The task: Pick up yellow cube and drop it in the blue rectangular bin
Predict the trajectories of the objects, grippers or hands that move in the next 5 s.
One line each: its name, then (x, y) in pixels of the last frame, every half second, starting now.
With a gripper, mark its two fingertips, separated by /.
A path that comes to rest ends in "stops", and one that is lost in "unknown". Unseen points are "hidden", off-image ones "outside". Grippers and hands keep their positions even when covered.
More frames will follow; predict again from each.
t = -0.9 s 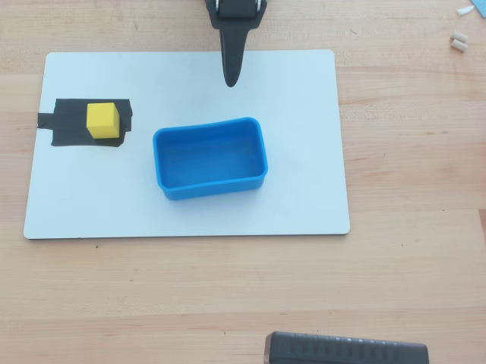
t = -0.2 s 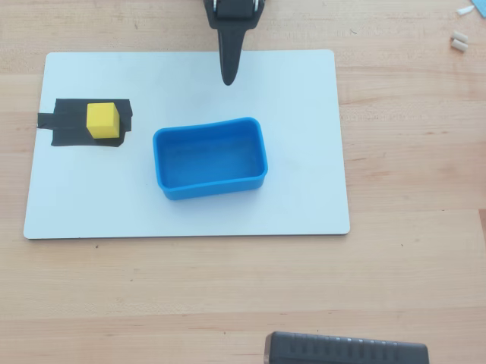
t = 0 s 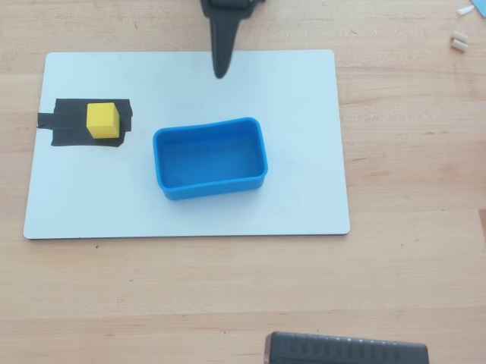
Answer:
yellow cube: (103, 121) (103, 121) (103, 121) (103, 121) (109, 117) (125, 107) (140, 97) (163, 101) (197, 128) (200, 144) (210, 164)
gripper: (219, 79)/(219, 79) (183, 62)/(183, 62) (119, 65)/(119, 65) (88, 85)/(85, 102) (103, 95)/(97, 134) (109, 106)/(106, 134) (127, 98)/(122, 119) (188, 90)/(185, 113) (210, 128)/(210, 148) (201, 139)/(200, 161) (196, 97)/(195, 99)

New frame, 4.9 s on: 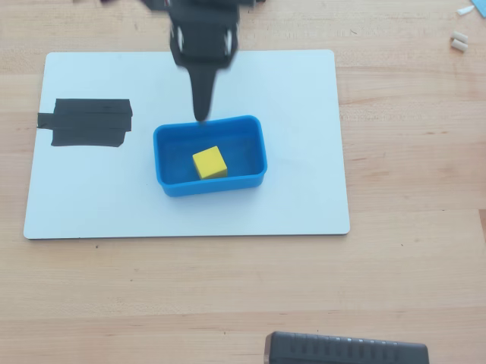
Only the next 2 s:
gripper: (202, 110)/(202, 122) (217, 76)/(217, 76) (224, 89)/(224, 89) (217, 87)/(217, 87) (217, 87)/(217, 87)

